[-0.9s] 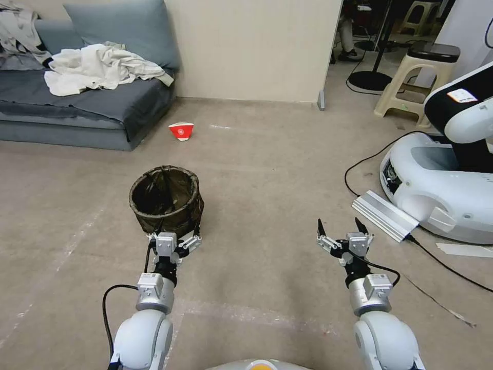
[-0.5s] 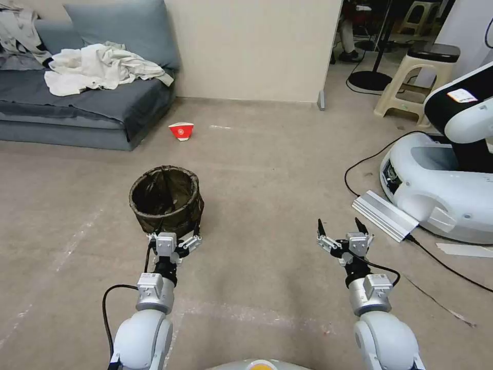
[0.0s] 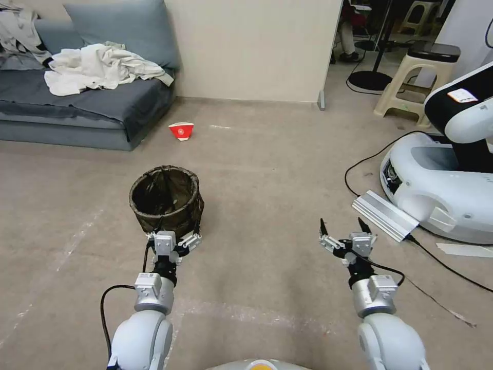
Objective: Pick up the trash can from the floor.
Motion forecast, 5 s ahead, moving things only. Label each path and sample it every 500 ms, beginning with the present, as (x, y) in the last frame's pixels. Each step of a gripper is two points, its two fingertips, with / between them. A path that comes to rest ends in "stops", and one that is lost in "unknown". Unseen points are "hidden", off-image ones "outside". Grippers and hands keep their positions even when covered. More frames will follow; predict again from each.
trash can with dark bag liner: (168, 204) (168, 204) (169, 204) (182, 202) (204, 197) (224, 194) (230, 193) (230, 202) (227, 224) (226, 237) (226, 239)
robot's left gripper: (163, 217)/(199, 217) (147, 210)/(188, 207) (146, 213)/(186, 209) (144, 214)/(185, 210) (142, 214)/(184, 209) (141, 214)/(182, 209) (139, 214)/(181, 209) (140, 215)/(182, 209) (141, 215)/(182, 209) (144, 216)/(184, 210) (163, 225)/(195, 219)
robot's right gripper: (360, 215)/(323, 216) (394, 207)/(348, 206) (393, 201)/(348, 200) (392, 201)/(347, 200) (391, 200)/(346, 200) (390, 200)/(346, 199) (386, 200)/(343, 201) (383, 200)/(340, 201) (383, 200)/(339, 201) (379, 198)/(336, 201) (378, 198)/(335, 201)

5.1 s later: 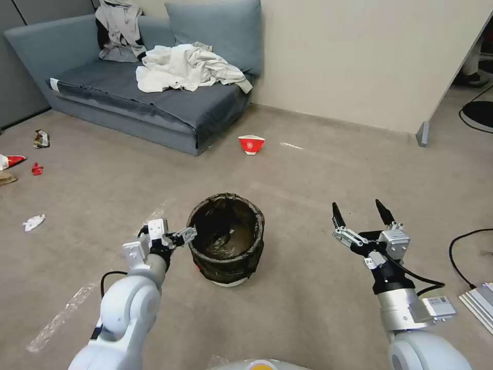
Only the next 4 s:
trash can with dark bag liner: (226, 239) (226, 239) (226, 239) (225, 236) (224, 232) (222, 228) (223, 225) (224, 221) (225, 218)
robot's left gripper: (164, 226)/(195, 220) (172, 230)/(201, 225) (179, 235)/(200, 231) (187, 232)/(193, 231) (188, 228)/(190, 228) (185, 214)/(187, 213) (182, 206)/(184, 205) stops

